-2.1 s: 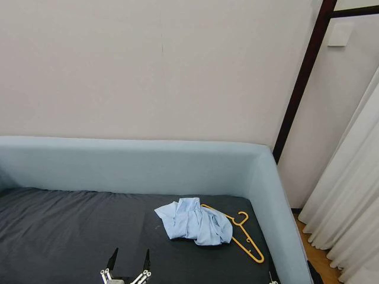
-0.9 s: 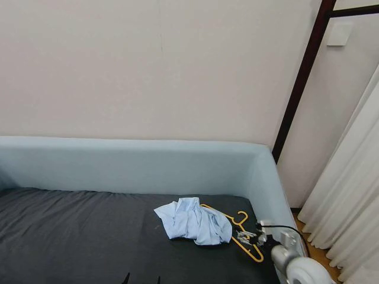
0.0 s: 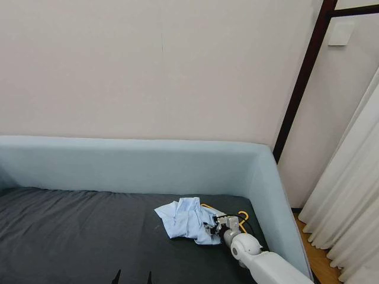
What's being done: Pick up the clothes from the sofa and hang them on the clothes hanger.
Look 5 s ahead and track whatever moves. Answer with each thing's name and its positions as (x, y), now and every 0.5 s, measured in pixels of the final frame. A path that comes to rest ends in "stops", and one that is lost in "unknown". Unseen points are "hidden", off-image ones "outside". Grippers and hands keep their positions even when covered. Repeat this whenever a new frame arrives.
light blue shirt: (194, 222) (194, 222) (191, 211) (192, 176) (195, 166) (226, 189) (230, 217) (194, 239) stops
robot's left gripper: (133, 279) (133, 279) (134, 282) (134, 274) (133, 271) (132, 269) (124, 277) (122, 282) (124, 282) (131, 283) outside
robot's right gripper: (211, 223) (212, 223) (206, 184) (195, 114) (210, 100) (245, 120) (187, 193) (145, 209) (173, 203) (220, 238) (212, 251)

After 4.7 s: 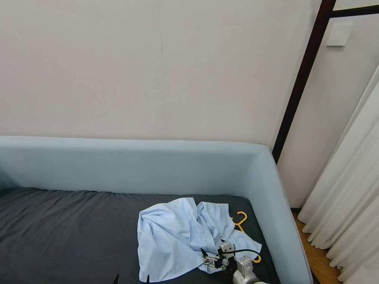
light blue shirt: (192, 239) (192, 239) (192, 239) (191, 238) (185, 233) (182, 230) (182, 230) (183, 231) (183, 231) stops
robot's left gripper: (131, 283) outside outside outside (137, 276) (150, 225) (178, 212) (184, 213) (185, 211) (180, 206) (156, 201)
robot's right gripper: (214, 247) (210, 251) (203, 250) (194, 240) (178, 172) (170, 163) (172, 164) (173, 168) (176, 169) (180, 169) (186, 172)

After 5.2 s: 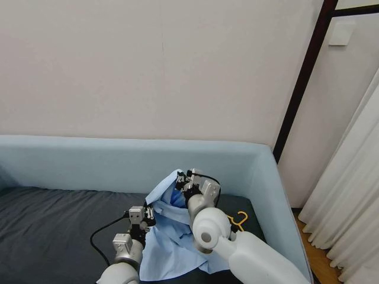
light blue shirt: (185, 233) (185, 237) (185, 239) (185, 239) (185, 239) (185, 239) (184, 238) (178, 225) (177, 185) (182, 146) (169, 156)
robot's left gripper: (149, 202) (137, 211) (138, 208) (137, 213) (138, 216) (137, 215) (136, 218) (131, 185) (147, 109) (151, 91) (114, 103)
robot's right gripper: (180, 176) (182, 199) (184, 225) (197, 226) (191, 231) (186, 231) (187, 226) (198, 189) (211, 117) (222, 89) (208, 101)

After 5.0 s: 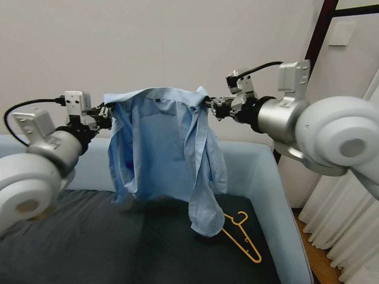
light blue shirt: (170, 153) (160, 200) (158, 227) (162, 236) (165, 238) (168, 240) stops
robot's left gripper: (117, 103) (107, 128) (127, 182) (155, 176) (165, 174) (160, 182) (160, 183) (162, 187) stops
robot's right gripper: (207, 102) (210, 126) (195, 188) (204, 180) (211, 187) (208, 190) (216, 206) (245, 230) (247, 231) (245, 234) (247, 236)

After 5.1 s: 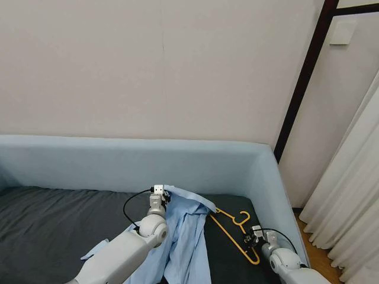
light blue shirt: (168, 242) (167, 243) (167, 242) (165, 240) (166, 240) (168, 240) (172, 237) (174, 231) (171, 228) (169, 227) (167, 226)
yellow clothes hanger: (235, 230) (236, 192) (230, 205) (215, 221) (202, 217) (199, 212) (204, 198) (206, 183) (200, 180) (201, 178) (199, 176)
robot's left gripper: (163, 189) (160, 191) (162, 187) (158, 183) (160, 183) (162, 185) (182, 183) (193, 173) (195, 168) (193, 190) (180, 200)
robot's right gripper: (247, 235) (251, 199) (257, 211) (242, 233) (223, 226) (222, 222) (224, 207) (228, 183) (219, 186) (224, 180) (222, 181)

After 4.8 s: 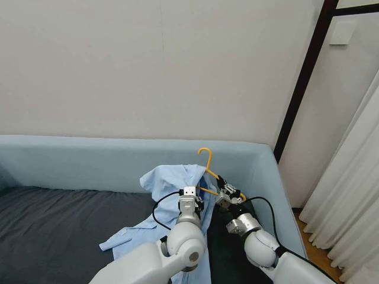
yellow clothes hanger: (201, 177) (196, 176) (190, 174) (190, 174) (193, 174) (192, 176) (192, 178) (190, 178) (188, 176) (189, 179) (193, 182)
robot's left gripper: (192, 195) (166, 204) (138, 148) (162, 152) (167, 165) (166, 172) (167, 176) (165, 176) (163, 173) (164, 175) (167, 177)
robot's right gripper: (221, 181) (225, 180) (210, 175) (216, 176) (214, 174) (213, 177) (211, 178) (209, 179) (226, 211) (215, 213) (211, 210)

